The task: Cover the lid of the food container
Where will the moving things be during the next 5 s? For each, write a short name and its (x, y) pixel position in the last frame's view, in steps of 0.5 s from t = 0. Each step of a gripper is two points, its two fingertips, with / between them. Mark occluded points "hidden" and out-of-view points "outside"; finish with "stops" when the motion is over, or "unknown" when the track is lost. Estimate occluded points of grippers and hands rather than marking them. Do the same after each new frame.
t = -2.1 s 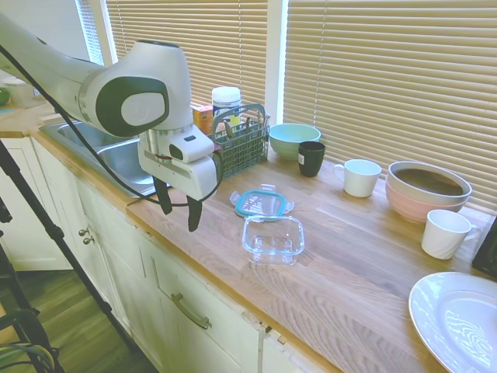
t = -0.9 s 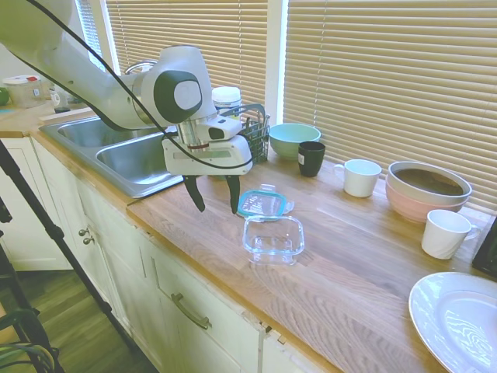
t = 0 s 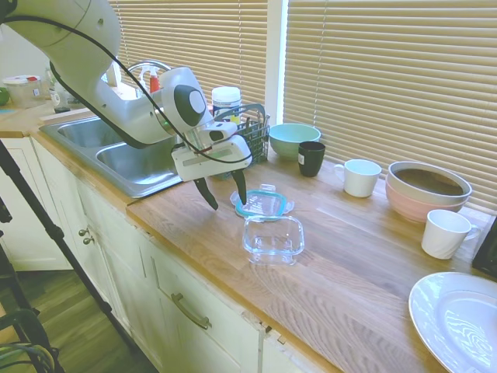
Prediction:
clear lid with teal rim: (261, 204) (261, 204) (262, 205) (263, 205) (264, 205) (266, 206) (273, 207) (274, 206) (271, 204) (265, 200) (259, 195)
gripper: (244, 201)/(218, 206) (251, 196)/(226, 202) (255, 192)/(231, 198) (259, 192)/(234, 198) (262, 194)/(237, 200) (262, 195)/(239, 202) (258, 199)/(245, 203) (254, 202)/(253, 203) (249, 199)/(249, 199) (242, 183)/(242, 183) (240, 175)/(240, 175)

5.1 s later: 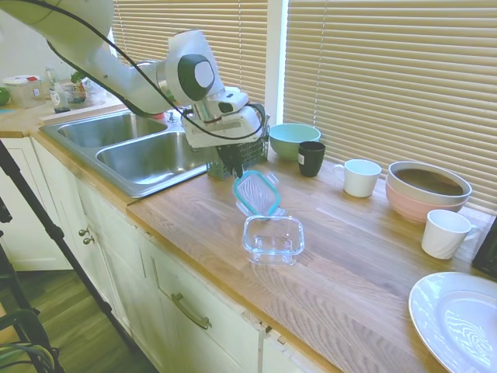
clear lid with teal rim: (257, 194) (247, 187) (237, 182) (219, 188) (220, 195) (221, 201) (224, 207) (227, 205) (231, 202) (247, 208) (242, 205)
gripper: (238, 173)/(238, 173) (233, 163)/(233, 163) (230, 156)/(230, 156) (212, 161)/(212, 161) (204, 179)/(204, 179) (210, 181)/(210, 181) (217, 177)/(217, 177) (221, 176)/(221, 176) (229, 170)/(229, 170) (243, 177)/(243, 177) (240, 168)/(240, 168)

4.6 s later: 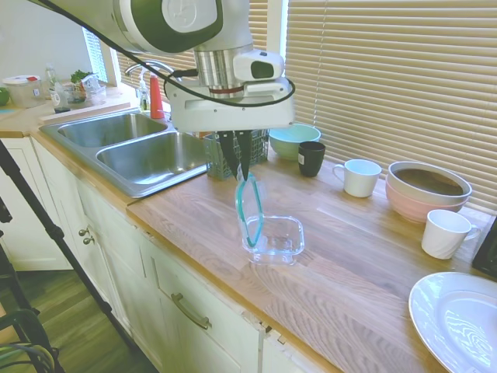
clear lid with teal rim: (250, 210) (240, 204) (227, 200) (212, 197) (204, 197) (209, 201) (218, 206) (231, 207) (241, 209) (250, 212) (258, 215)
gripper: (243, 176)/(243, 176) (237, 169)/(237, 169) (221, 165)/(221, 165) (201, 159)/(201, 159) (197, 164)/(197, 164) (203, 168)/(203, 168) (213, 173)/(213, 173) (232, 175)/(232, 175) (249, 177)/(249, 177) (265, 182)/(265, 182) (283, 186)/(283, 186)

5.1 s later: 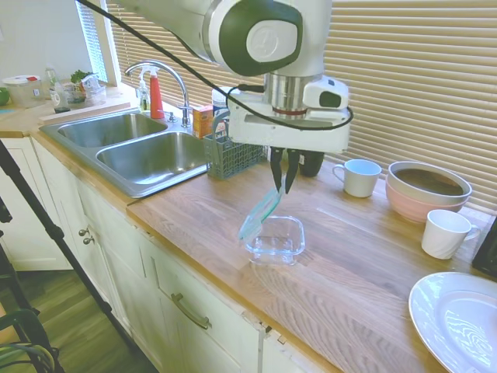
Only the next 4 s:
clear lid with teal rim: (260, 215) (267, 218) (274, 220) (280, 223) (277, 228) (275, 228) (273, 227) (269, 227) (265, 228)
clear glass food container: (275, 240) (277, 241) (279, 241) (280, 242) (276, 240) (274, 239) (273, 239) (268, 237) (265, 237)
gripper: (284, 190)/(284, 190) (292, 193)/(292, 193) (306, 207)/(306, 207) (316, 220)/(316, 220) (314, 231)/(314, 231) (311, 232)/(311, 232) (309, 231)/(309, 231) (308, 232)/(306, 232) (319, 236)/(299, 232)

